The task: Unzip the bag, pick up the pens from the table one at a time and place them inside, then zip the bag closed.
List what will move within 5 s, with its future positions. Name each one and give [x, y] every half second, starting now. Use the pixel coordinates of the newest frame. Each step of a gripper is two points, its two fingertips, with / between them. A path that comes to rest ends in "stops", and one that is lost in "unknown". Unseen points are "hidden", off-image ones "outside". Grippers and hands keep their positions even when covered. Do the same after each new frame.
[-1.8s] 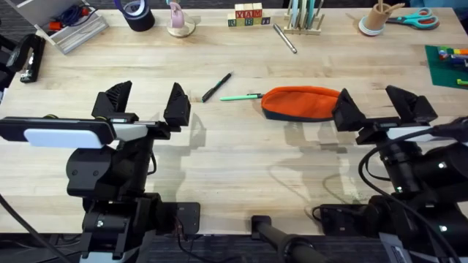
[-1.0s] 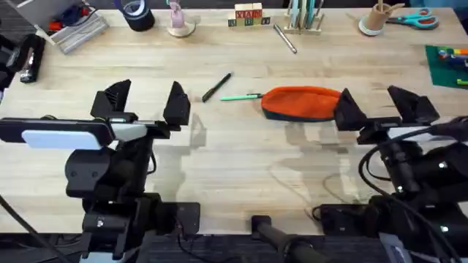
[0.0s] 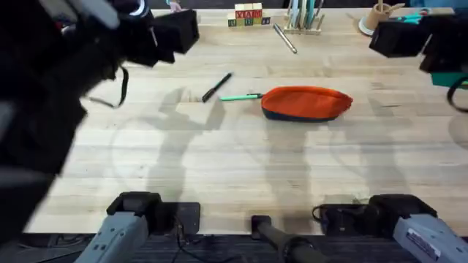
robot's left gripper: [139, 2]/[186, 10] [188, 4]/[223, 16] [239, 49]/[252, 89] [260, 59]/[259, 108] [259, 60]/[258, 109] [258, 57]/[257, 104] [262, 59]/[262, 98] [270, 75]/[269, 107] [278, 82]/[276, 111] [290, 92]/[286, 118] [287, 103]/[287, 103]
robot's right gripper: [381, 29]/[435, 27] [375, 26]/[425, 22] [371, 33]/[419, 29] [370, 33]/[419, 29] [368, 47]/[416, 39] [366, 66]/[412, 52] stops

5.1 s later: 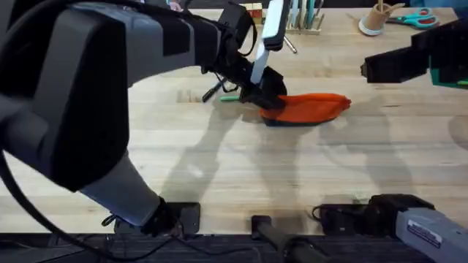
robot's right gripper: [366, 66]/[412, 51] [377, 67]/[429, 49] [387, 103]/[417, 58] [391, 110]/[405, 61] [383, 110]/[397, 62] [403, 100]/[425, 57] [385, 100]/[389, 67] [374, 105]/[375, 75] [381, 105]/[385, 77] [382, 105]/[385, 77] [380, 108]/[382, 80]

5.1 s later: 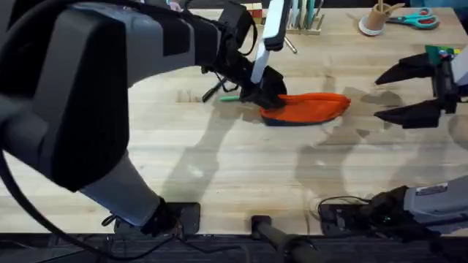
robot's right gripper: [378, 111]/[378, 82] [359, 121]/[351, 95] [353, 124]/[345, 99] [351, 119]/[347, 104] [349, 111]/[349, 111] [352, 112]/[352, 112] [366, 90]/[366, 90] [364, 85]/[364, 85] [342, 86]/[342, 86] [322, 78]/[322, 78] [313, 68]/[313, 68]

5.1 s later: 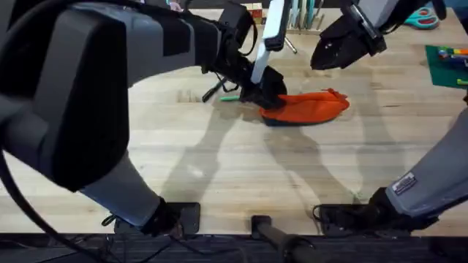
robot's right gripper: [313, 66]/[313, 66] [319, 72]/[310, 57] [325, 82]/[307, 51] [323, 75]/[310, 46] [309, 53]/[319, 48] [317, 42]/[340, 48] [328, 25]/[357, 31] [330, 24]/[363, 35] [336, 34]/[371, 41] [326, 75]/[358, 81] [319, 90]/[351, 96]

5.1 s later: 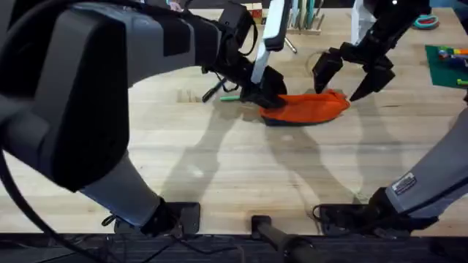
orange and navy zipper pouch: [303, 109] [303, 109] [303, 110] [303, 110] [307, 106] [310, 101] [307, 101] [303, 104] stops
robot's right gripper: [319, 91]/[350, 98] [326, 92]/[343, 96] [336, 94]/[337, 94] [339, 96]/[339, 97] [345, 85]/[345, 86] [350, 73]/[350, 73] [353, 66]/[353, 66] [354, 65]/[354, 65] [354, 65]/[355, 65] [337, 64]/[337, 64] [324, 65]/[324, 65]

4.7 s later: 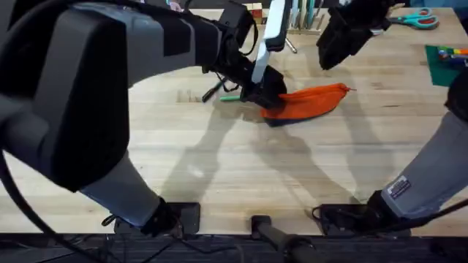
robot's right gripper: [325, 65]/[325, 65] [324, 65]/[324, 65] [311, 65]/[344, 63] [327, 48]/[363, 49] [385, 20]/[423, 38] [392, 7]/[417, 48] [380, 18]/[404, 57] [353, 59]/[378, 90] [337, 61]/[357, 92] [336, 75]/[355, 105] [338, 74]/[354, 103]

